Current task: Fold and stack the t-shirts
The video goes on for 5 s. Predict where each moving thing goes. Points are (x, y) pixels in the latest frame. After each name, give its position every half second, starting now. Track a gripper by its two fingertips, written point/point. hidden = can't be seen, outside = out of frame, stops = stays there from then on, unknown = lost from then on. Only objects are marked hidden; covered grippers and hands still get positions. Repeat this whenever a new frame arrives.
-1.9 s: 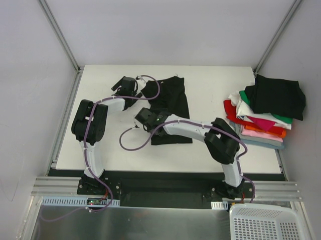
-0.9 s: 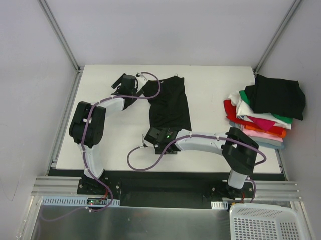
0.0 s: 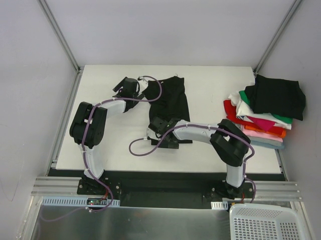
black t-shirt: (169, 109) (169, 109) (169, 111) (168, 127) (167, 133) (167, 127) (167, 124) (167, 120) (166, 117) (165, 113) (162, 108)
robot's left gripper: (119, 88)/(130, 99) (118, 88)/(130, 99) (118, 87)/(129, 98) (117, 86)/(129, 97) (117, 86)/(129, 97) (117, 87)/(128, 98) (117, 87)/(128, 98) (116, 88)/(127, 99) (115, 88)/(127, 98) (104, 79)/(117, 88) (94, 79)/(107, 87)
robot's right gripper: (176, 144)/(177, 131) (176, 143)/(176, 132) (176, 140)/(176, 139) (172, 160)/(172, 159) (172, 163)/(172, 163) (169, 142)/(169, 142) (173, 122)/(173, 122) (171, 113)/(171, 113) (171, 108)/(171, 108) (168, 104)/(168, 103) (165, 97)/(165, 97)

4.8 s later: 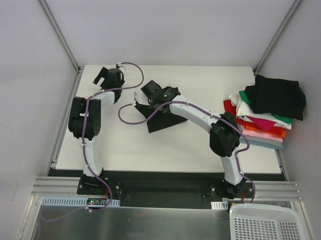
black t-shirt: (162, 109) (160, 106) (160, 105) (160, 104) (161, 103) (162, 103) stops
robot's left gripper: (95, 79)/(109, 87) (90, 77)/(104, 84) (91, 80)/(104, 87) (91, 81)/(104, 88) (91, 82)/(104, 89) (92, 82)/(107, 89) (126, 85)/(140, 96) (138, 82)/(150, 93) (138, 86)/(149, 97) (137, 84)/(148, 95) (143, 76)/(155, 88)
robot's right gripper: (166, 99)/(166, 98) (162, 95)/(162, 93) (164, 100)/(165, 88) (165, 91)/(166, 78) (168, 83)/(168, 71) (177, 85)/(179, 72) (190, 99)/(200, 85) (194, 110)/(207, 101) (195, 115)/(209, 106) (195, 119)/(209, 109) (197, 117)/(210, 107)

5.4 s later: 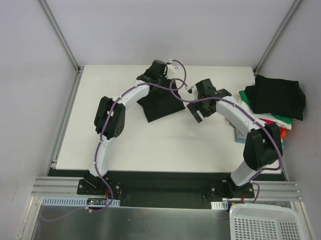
black t-shirt: (160, 101) (161, 100) (161, 100) (161, 100) (161, 101) (161, 101) (161, 101) (161, 101) (161, 101) (160, 103) (155, 110)
robot's left gripper: (151, 76)/(162, 88) (154, 79)/(163, 91) (155, 75)/(164, 87) (148, 70)/(160, 83) (147, 85)/(157, 98) (149, 90)/(159, 103) (146, 91)/(155, 103) (148, 97)/(156, 109) (148, 98)/(157, 109) (147, 100)/(155, 111) (141, 109)/(149, 121)
robot's right gripper: (199, 120)/(213, 110) (199, 121)/(213, 112) (199, 123)/(212, 114) (200, 119)/(214, 109) (205, 111)/(219, 101) (208, 111)/(222, 101) (208, 113)/(223, 102) (207, 114)/(221, 104) (206, 114)/(221, 103) (207, 115)/(221, 104) (203, 117)/(218, 107)

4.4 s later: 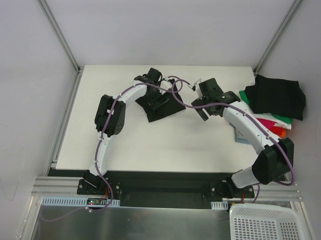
black t-shirt: (161, 101) (156, 109) (153, 114) (152, 114) (154, 115) (158, 115) (159, 115) (163, 115) stops
robot's left gripper: (148, 99)/(156, 110) (142, 107)/(150, 118) (140, 111)/(148, 123) (140, 111)/(148, 123) (143, 112)/(150, 124) (146, 111)/(154, 124) (146, 111)/(154, 124) (153, 111)/(160, 124) stops
robot's right gripper: (207, 115)/(221, 104) (206, 117)/(220, 106) (199, 109)/(214, 104) (185, 101)/(197, 103) (180, 101)/(189, 105) (178, 103)/(187, 107) (176, 105)/(184, 110) (174, 105)/(181, 110) (172, 106)/(179, 112) stops

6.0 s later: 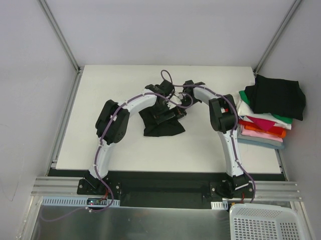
black t-shirt: (162, 117) (166, 117) (170, 118) (181, 113) (195, 107) (216, 101) (234, 92) (248, 86) (264, 89) (272, 92) (275, 94)
robot's left gripper: (153, 110)/(160, 124) (151, 99)/(158, 113) (137, 88)/(146, 102) (136, 88)/(145, 101) (136, 94)/(145, 106) (139, 99)/(148, 112) (143, 104)/(151, 117) stops
robot's right gripper: (169, 122)/(169, 122) (172, 122)/(172, 123) (181, 118)/(181, 118) (188, 116)/(188, 116) (203, 103)/(204, 103) (221, 98)/(221, 98) (240, 92)/(241, 92) (255, 85)/(256, 85) (275, 88)/(276, 88) (291, 96)/(291, 96) (294, 100)/(295, 100)

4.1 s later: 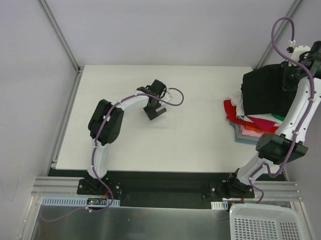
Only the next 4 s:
black t-shirt: (269, 90) (272, 92) (275, 94) (274, 95) (276, 95) (277, 96) stops
robot's left gripper: (143, 104)/(151, 117) (143, 104)/(151, 117) (144, 105)/(151, 118) (144, 104)/(152, 117) (141, 100)/(150, 113) (122, 79)/(137, 92) (108, 78)/(127, 87) (99, 85)/(119, 92) (98, 87)/(118, 94)
robot's right gripper: (283, 90)/(284, 90) (293, 98)/(294, 98) (295, 99)/(296, 99) (289, 93)/(308, 93) (274, 95)/(300, 91) (239, 115)/(259, 110) (222, 116)/(239, 110) (218, 117)/(235, 110) (217, 116)/(234, 109)

